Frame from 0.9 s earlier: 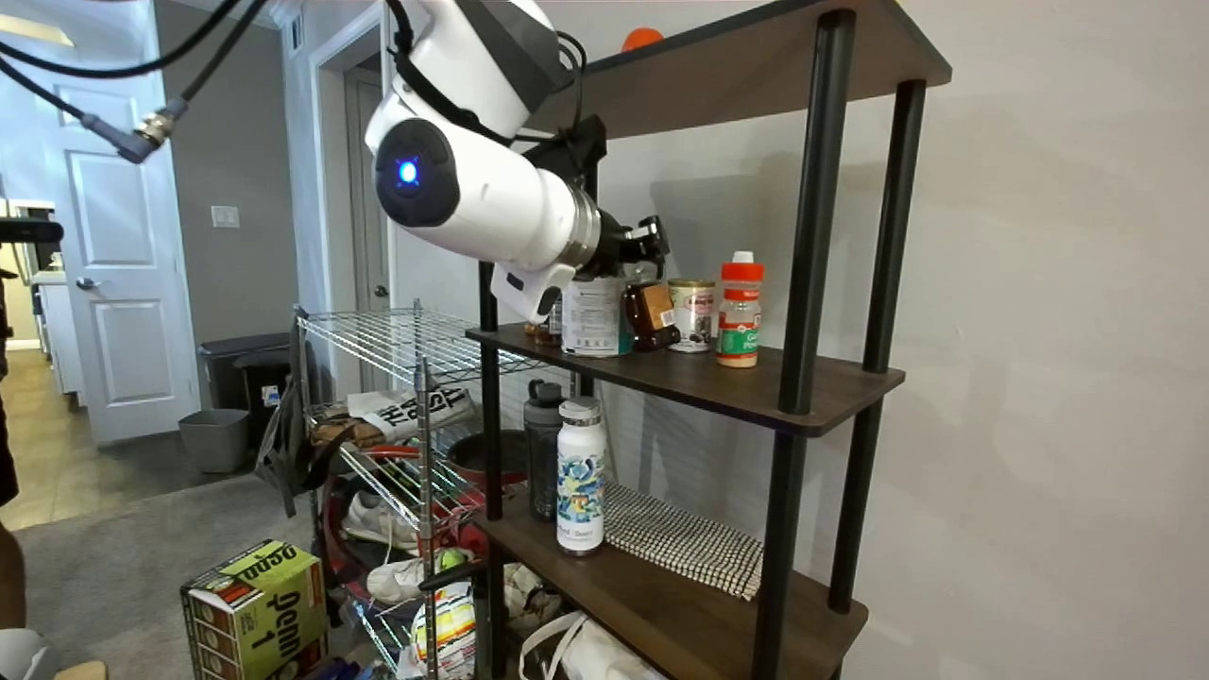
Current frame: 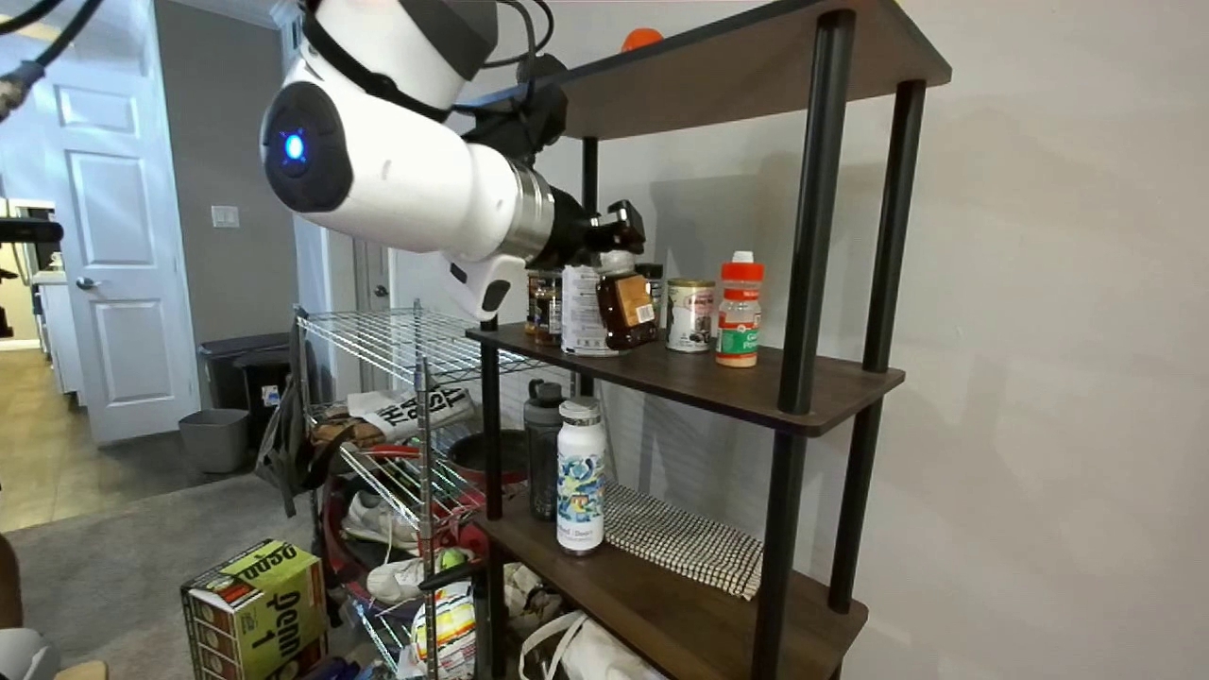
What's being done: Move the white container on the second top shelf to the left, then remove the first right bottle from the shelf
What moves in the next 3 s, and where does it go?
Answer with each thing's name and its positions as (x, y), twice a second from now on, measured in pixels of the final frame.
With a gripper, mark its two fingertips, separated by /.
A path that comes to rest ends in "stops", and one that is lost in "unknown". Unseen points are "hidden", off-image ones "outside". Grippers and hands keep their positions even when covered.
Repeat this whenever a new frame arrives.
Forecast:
brown honey bottle: (625, 300) (601, 308) (571, 344) (546, 369) (539, 368) (533, 366) (529, 365)
gripper: (599, 261)/(637, 249) (578, 265)/(615, 253) (552, 296)/(589, 286) (526, 317)/(564, 308) (513, 318)/(550, 308) stops

